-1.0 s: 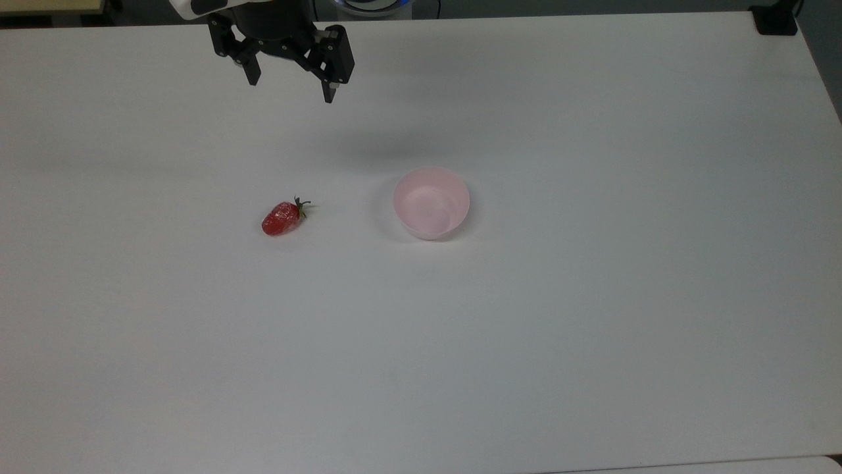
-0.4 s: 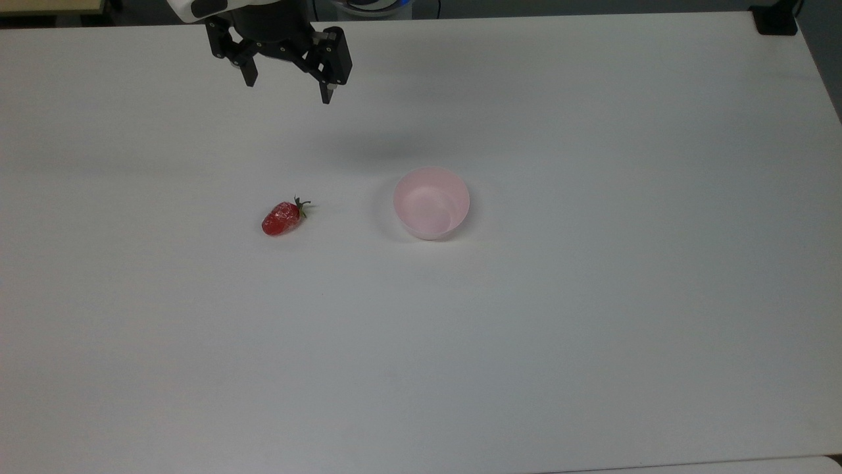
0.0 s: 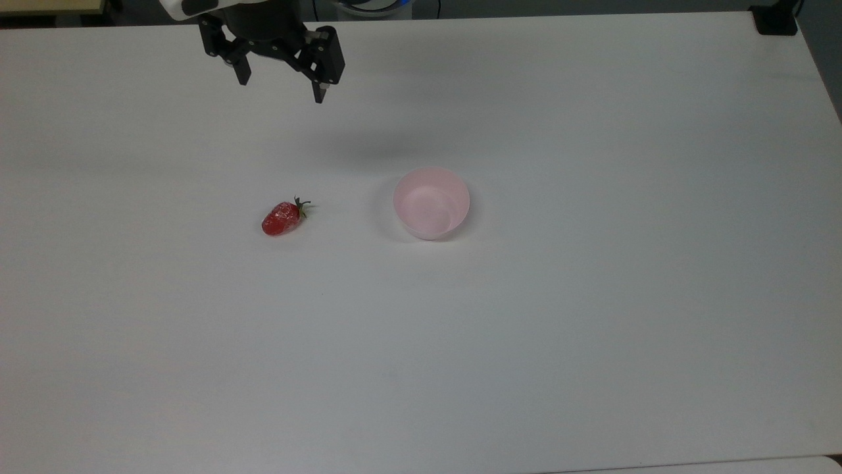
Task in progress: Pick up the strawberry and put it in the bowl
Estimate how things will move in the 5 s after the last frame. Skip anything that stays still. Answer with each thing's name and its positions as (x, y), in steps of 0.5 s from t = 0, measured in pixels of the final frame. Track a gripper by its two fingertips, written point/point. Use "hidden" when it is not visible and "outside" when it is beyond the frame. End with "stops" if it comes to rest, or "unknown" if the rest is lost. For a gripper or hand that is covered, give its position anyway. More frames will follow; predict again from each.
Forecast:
gripper: (248, 82)/(317, 97) (232, 83)/(300, 99) (234, 91)/(302, 106) (233, 90)/(302, 105) (231, 90)/(301, 104) (235, 95)/(305, 107) (234, 109)/(302, 122) (224, 155)/(282, 178) (247, 192)/(289, 214) (260, 203)/(292, 220) (267, 210)/(295, 225)

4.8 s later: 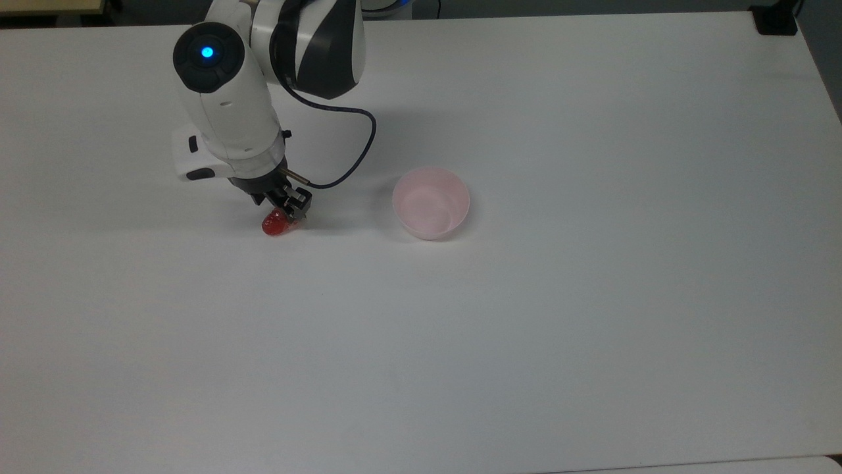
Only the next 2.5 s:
red strawberry: (284, 217) (280, 224) (283, 231) (353, 204) (428, 198) (418, 200)
gripper: (265, 206)/(294, 222) (275, 218)/(295, 229) (280, 228)/(302, 238) (334, 201)/(359, 209) (429, 193)/(458, 197) (415, 183)/(475, 191)

